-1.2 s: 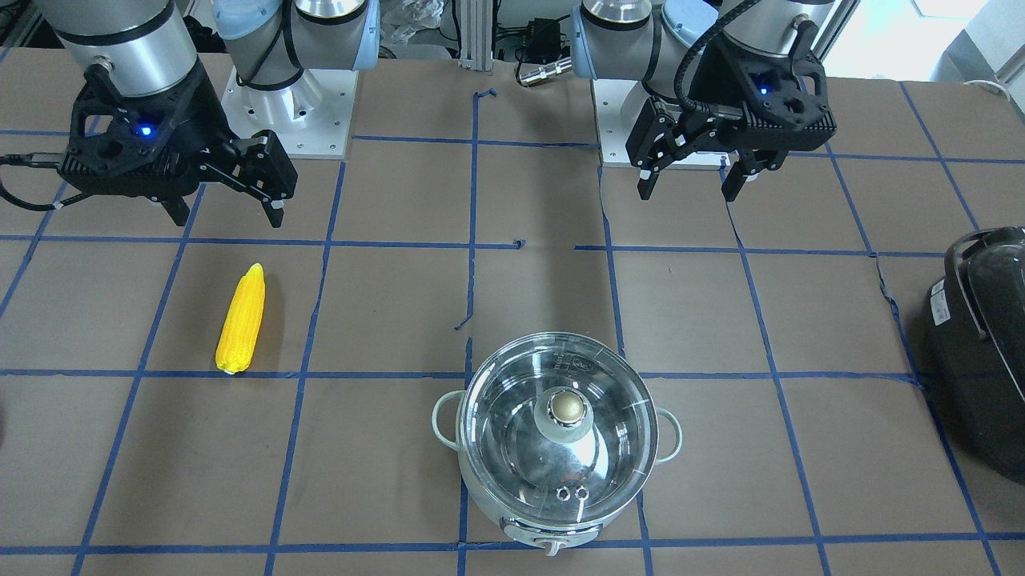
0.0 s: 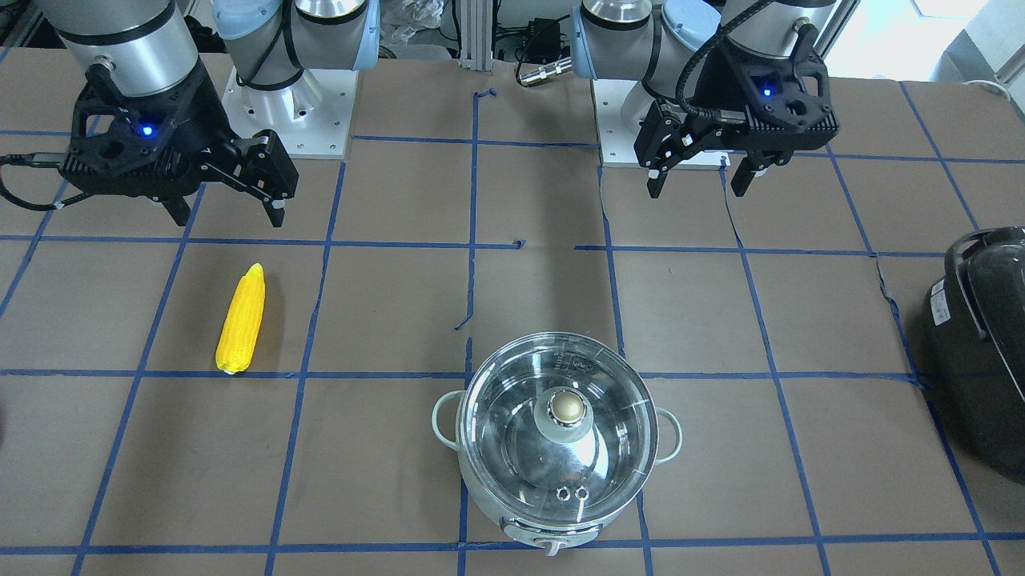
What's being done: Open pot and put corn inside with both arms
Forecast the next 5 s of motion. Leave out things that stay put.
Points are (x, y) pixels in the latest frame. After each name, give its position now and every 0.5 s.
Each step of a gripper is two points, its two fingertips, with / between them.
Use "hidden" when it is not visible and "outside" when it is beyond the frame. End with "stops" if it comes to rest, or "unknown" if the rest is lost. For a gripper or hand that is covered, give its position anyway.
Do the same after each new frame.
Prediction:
robot's left gripper: (730, 194)/(654, 197) (729, 194)/(653, 197) (728, 195)/(652, 197) (728, 195)/(652, 197) (731, 197)/(655, 199) (745, 258)/(668, 265) (698, 360)/(619, 369) (634, 414)/(556, 421) (613, 412)/(540, 416) (599, 413)/(542, 416) (587, 413)/(548, 415)
robot's right gripper: (278, 222)/(191, 220) (277, 222)/(190, 220) (277, 223)/(190, 221) (277, 222)/(190, 220) (277, 222)/(190, 220) (280, 225)/(194, 223) (241, 257)/(167, 248) (231, 283)/(166, 274) (260, 312)/(201, 307) (273, 318)/(217, 314) (275, 325)/(232, 322)

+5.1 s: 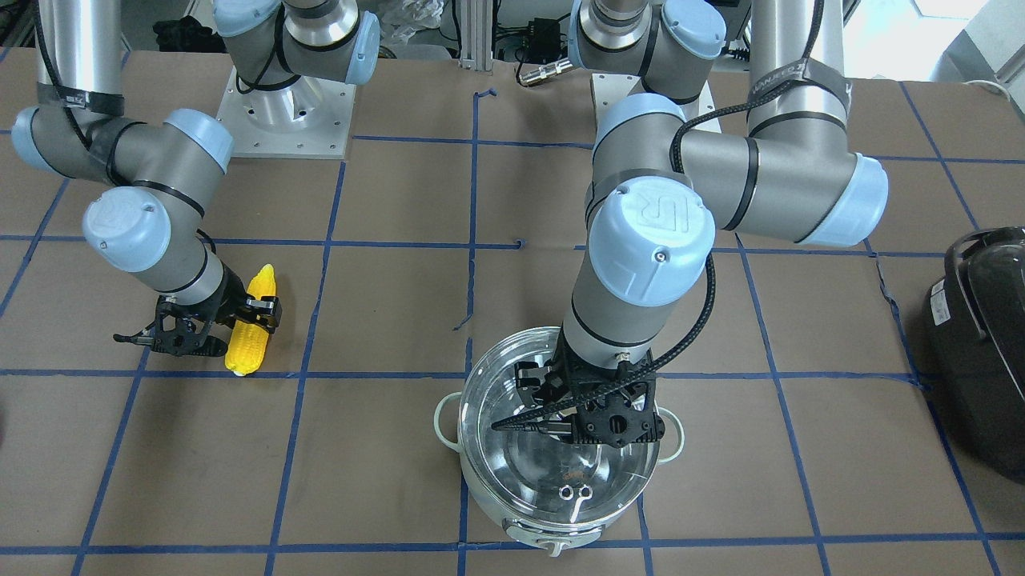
yellow corn cob: (251, 322) (285, 346) (326, 373) (462, 439) (514, 454) (530, 446) (543, 440) stops
glass pot lid with knob: (559, 419) (653, 400) (742, 383) (775, 385) stops
robot's left gripper: (587, 412)/(548, 413) (654, 396)/(612, 398) (773, 371)/(732, 373) (812, 371)/(774, 373) (807, 378)/(774, 379) (802, 373)/(772, 372) (805, 375)/(774, 375) (804, 376)/(774, 375) (827, 374)/(770, 372) (837, 352)/(771, 349) (790, 287)/(712, 286)
robot's right gripper: (273, 327)/(238, 325) (270, 352)/(242, 349) (352, 375)/(318, 369) (493, 444)/(464, 443) (557, 445)/(529, 447) (587, 422)/(517, 429) (542, 392)/(462, 399) (404, 305)/(318, 302) (296, 227)/(215, 220) (268, 201)/(189, 194) (260, 197)/(180, 187)

